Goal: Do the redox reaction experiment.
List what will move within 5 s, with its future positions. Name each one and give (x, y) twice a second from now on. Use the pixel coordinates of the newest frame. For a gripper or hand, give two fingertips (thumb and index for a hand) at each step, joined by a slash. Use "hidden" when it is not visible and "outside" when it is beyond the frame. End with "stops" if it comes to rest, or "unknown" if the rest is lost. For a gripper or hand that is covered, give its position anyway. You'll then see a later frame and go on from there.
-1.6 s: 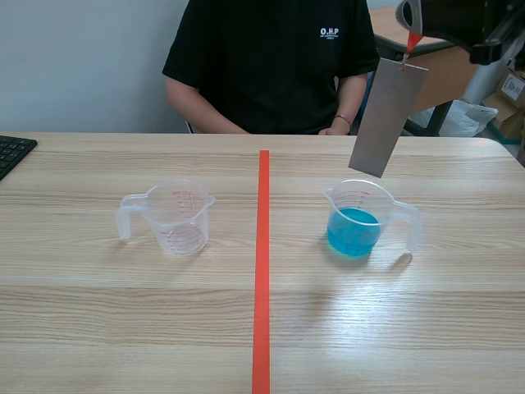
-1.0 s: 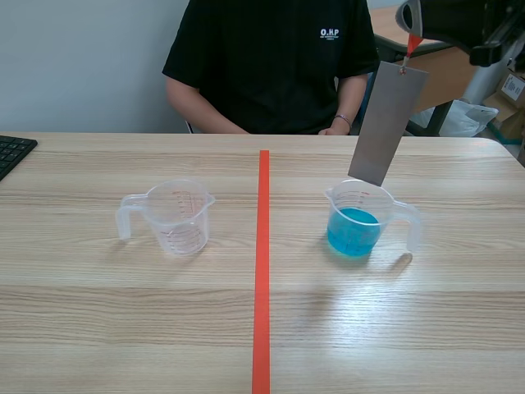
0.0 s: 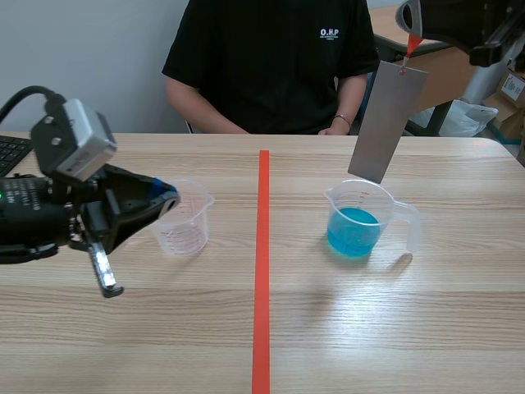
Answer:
robot's left gripper: (169, 192)/(169, 192) (247, 163)/(247, 163) (295, 170)/(295, 170) (318, 163)/(318, 163) (317, 165)/(317, 165) (326, 164)/(326, 164) (327, 163)/(327, 163) (328, 162)/(328, 162) (278, 172)/(278, 172) (120, 223)/(120, 223) outside

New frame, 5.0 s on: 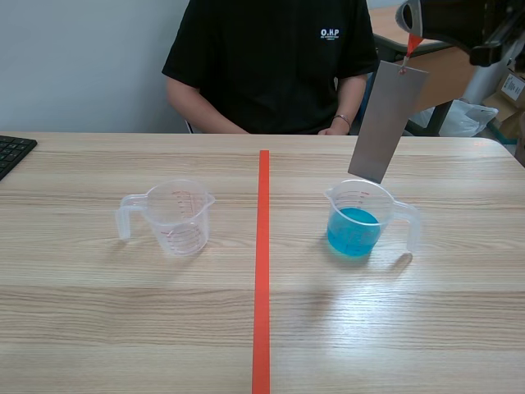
metal plate with red clip: (388, 119) (338, 106) (288, 93) (233, 88) (154, 111) (146, 126) (154, 143) (153, 152) (155, 157) (165, 166) (173, 197)
robot's right gripper: (406, 15)/(407, 14) (403, 15)/(404, 14) (334, 2)/(335, 1) outside outside (95, 20)/(96, 19) (110, 51)/(111, 50) (112, 78)/(113, 77) (117, 69)/(117, 69) (122, 72)/(123, 72) (145, 105)/(145, 105)

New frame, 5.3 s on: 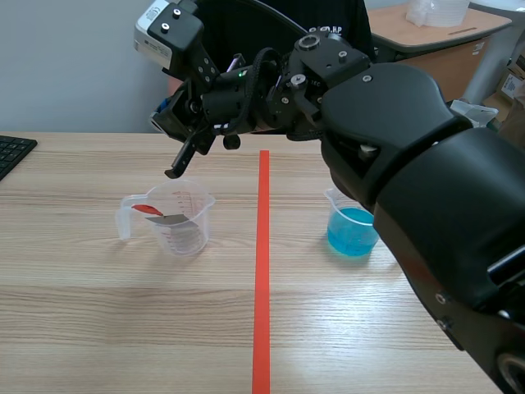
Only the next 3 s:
hand on the left: outside outside outside outside (284, 119)/(284, 125) (173, 138)/(156, 139) (61, 156)/(29, 153)
hand on the right: outside outside outside (316, 133)/(319, 140) (309, 122)/(310, 129) (306, 128)/(309, 134) (303, 133)/(308, 139)
robot's left gripper: outside outside outside outside outside/(54, 235) (25, 140)/(85, 201) (40, 121)/(107, 180)
robot's right gripper: (156, 119)/(156, 119) (113, 117)/(155, 77) (173, 126)/(227, 72) (280, 152)/(345, 91) (310, 202)/(390, 133) (332, 230)/(414, 163) (335, 237)/(416, 167)

